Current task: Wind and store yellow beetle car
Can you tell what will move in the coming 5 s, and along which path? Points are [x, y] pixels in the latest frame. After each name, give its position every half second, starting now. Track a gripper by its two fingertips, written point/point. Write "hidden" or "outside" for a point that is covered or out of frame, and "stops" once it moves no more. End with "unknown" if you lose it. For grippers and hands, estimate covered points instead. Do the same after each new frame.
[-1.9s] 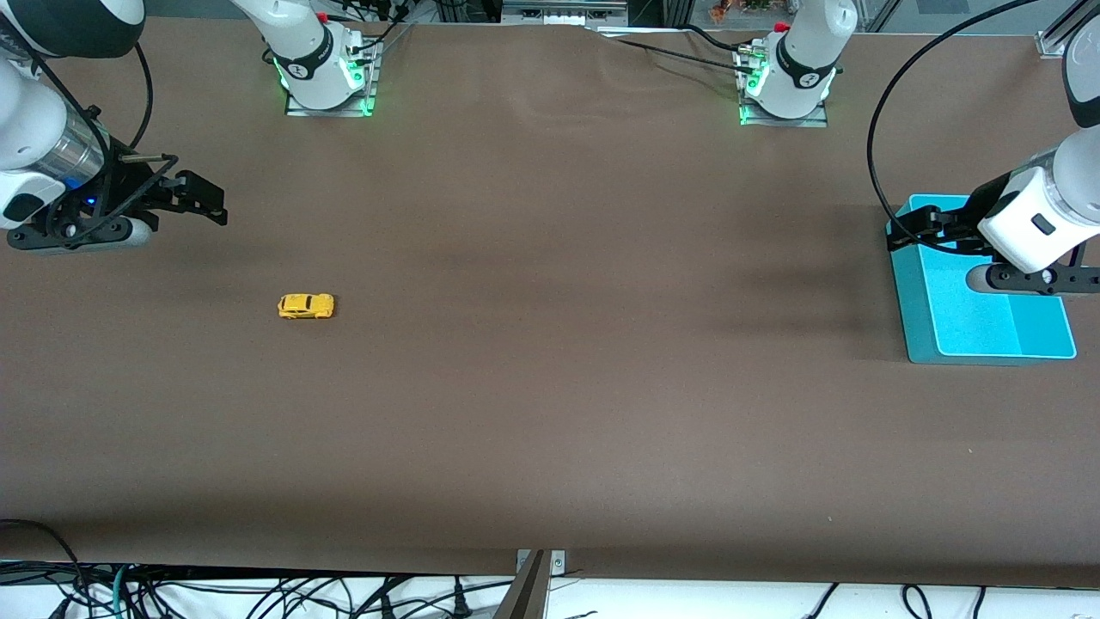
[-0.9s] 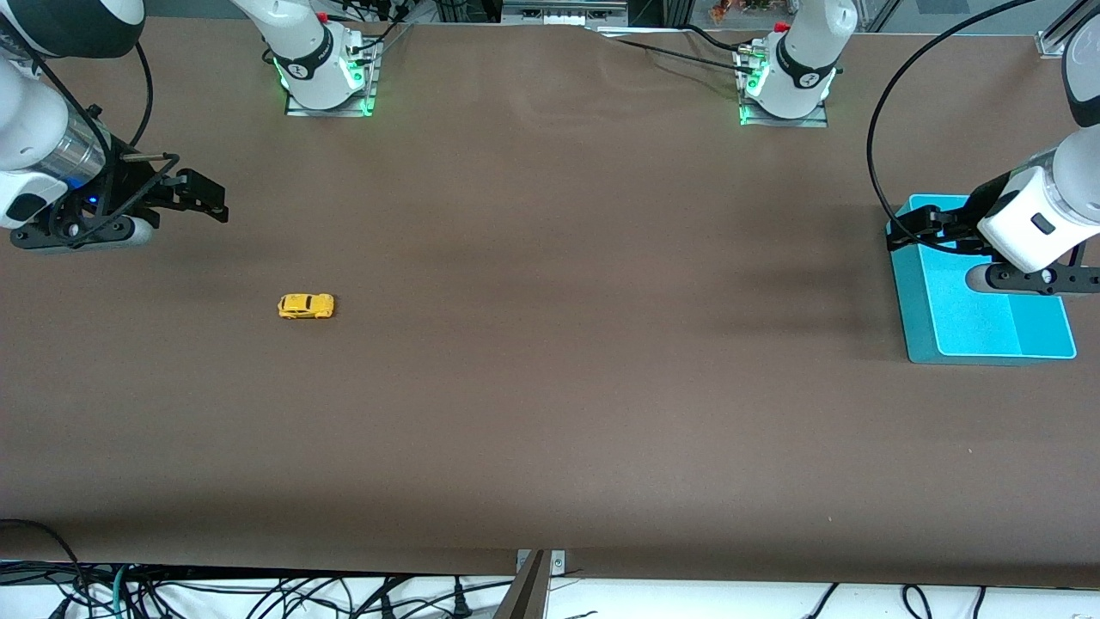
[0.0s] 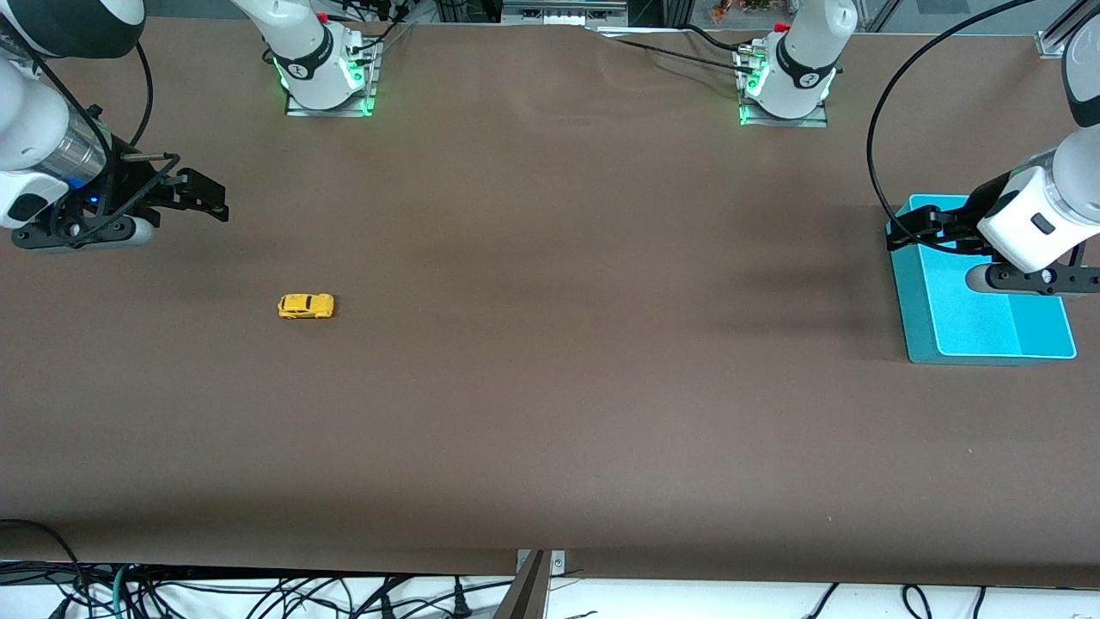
yellow beetle toy car: [306, 306] [306, 306] [306, 306] [306, 306] [306, 306] [306, 306] [306, 306] [307, 307] [320, 307] [333, 305] [308, 307]
robot's right gripper: [165, 222]/[228, 216] [165, 222]/[228, 216] [175, 226]/[236, 220] [223, 274]/[276, 269] [260, 293]/[304, 272] [274, 309]/[301, 269] [285, 320]/[299, 278] [292, 322]/[302, 288] [309, 315]/[313, 297] [326, 313]/[329, 295] [301, 317]/[304, 298]

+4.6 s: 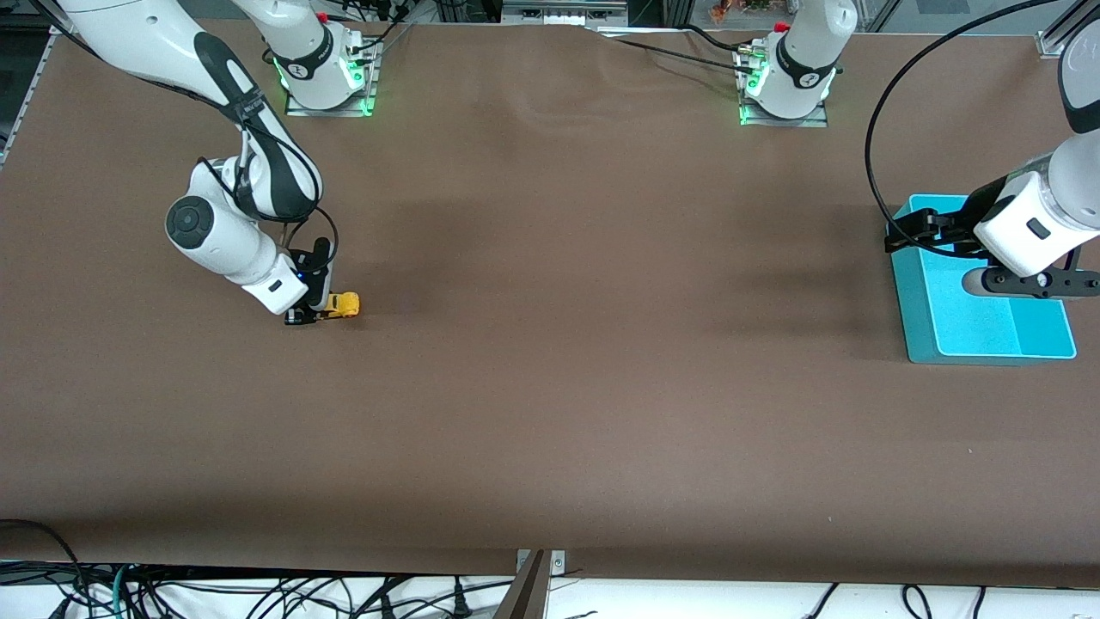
yellow beetle toy car: [333, 304] [301, 308] [243, 310] [314, 311] [385, 313] [456, 315] [693, 321] [847, 323] [866, 322] stops
robot's left gripper: [890, 244]/[953, 248] [890, 245]/[952, 248] [890, 245]/[952, 248] [889, 244]/[951, 248] [889, 244]/[951, 248] [888, 244]/[951, 248] [887, 244]/[949, 248] [875, 242]/[936, 248] [865, 241]/[918, 268] [851, 251]/[886, 295] [863, 280]/[880, 329]
robot's right gripper: [325, 314]/[327, 295] [293, 317]/[296, 299] [229, 317]/[235, 299] [214, 316]/[220, 298] [238, 322]/[244, 290] [219, 336]/[228, 291] [171, 310]/[199, 258] [161, 301]/[205, 255] [149, 265]/[210, 239] [133, 223]/[198, 210] [125, 218]/[191, 206]

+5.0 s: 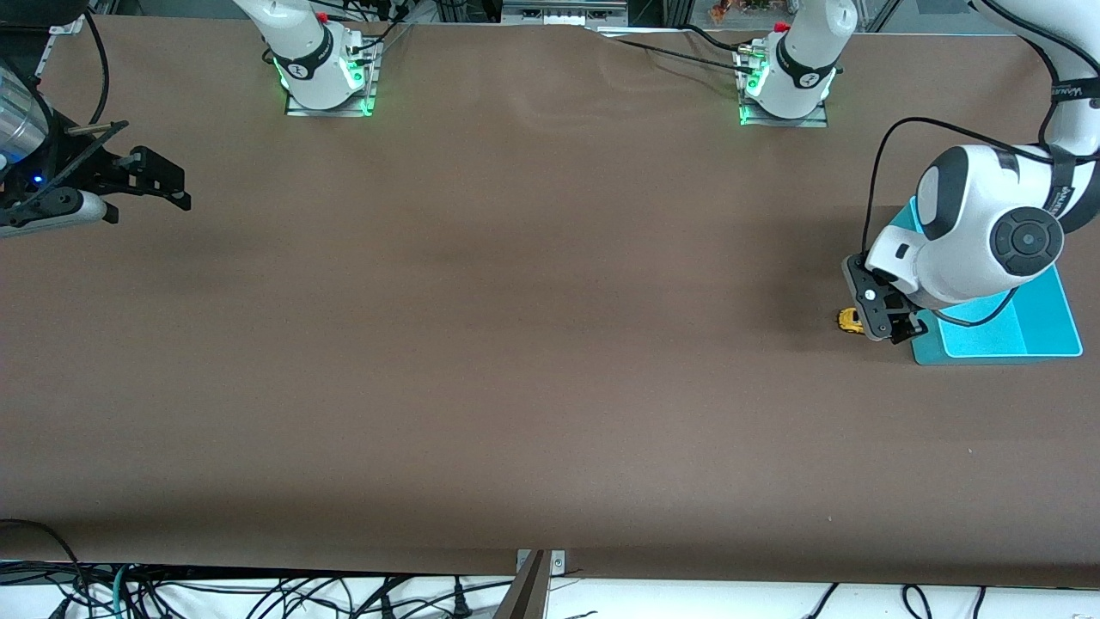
yellow beetle toy car: [866, 322] [866, 322] [866, 322] [866, 322] [866, 322] [866, 321] [862, 317] [859, 312] [913, 294] [967, 277] [986, 273]
robot's left gripper: [862, 278]/[880, 326] [868, 298]/[874, 343] [878, 307]/[878, 351] [878, 305]/[880, 347] [872, 298]/[875, 339] [865, 297]/[867, 336] [861, 310]/[862, 330] [850, 304]/[851, 325] [897, 283]/[898, 307] [983, 257]/[987, 280] [975, 271]/[979, 293]

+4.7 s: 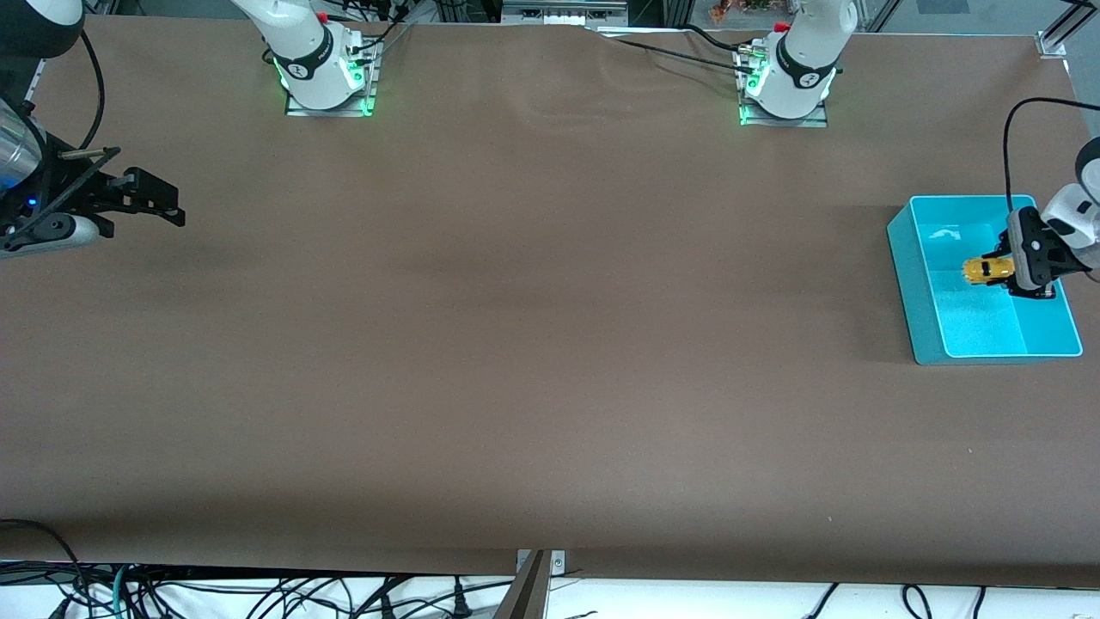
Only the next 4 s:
yellow beetle toy car: [992, 268] [982, 277] [971, 285] [961, 294] [961, 294] [961, 294] hidden hidden [961, 294]
robot's left gripper: [987, 260]/[992, 283] [967, 279]/[971, 300] [954, 284]/[958, 305] [969, 273]/[978, 316] [966, 279]/[985, 326] [897, 287]/[932, 337] [860, 278]/[915, 311] [865, 238]/[924, 247] [899, 217]/[962, 221]

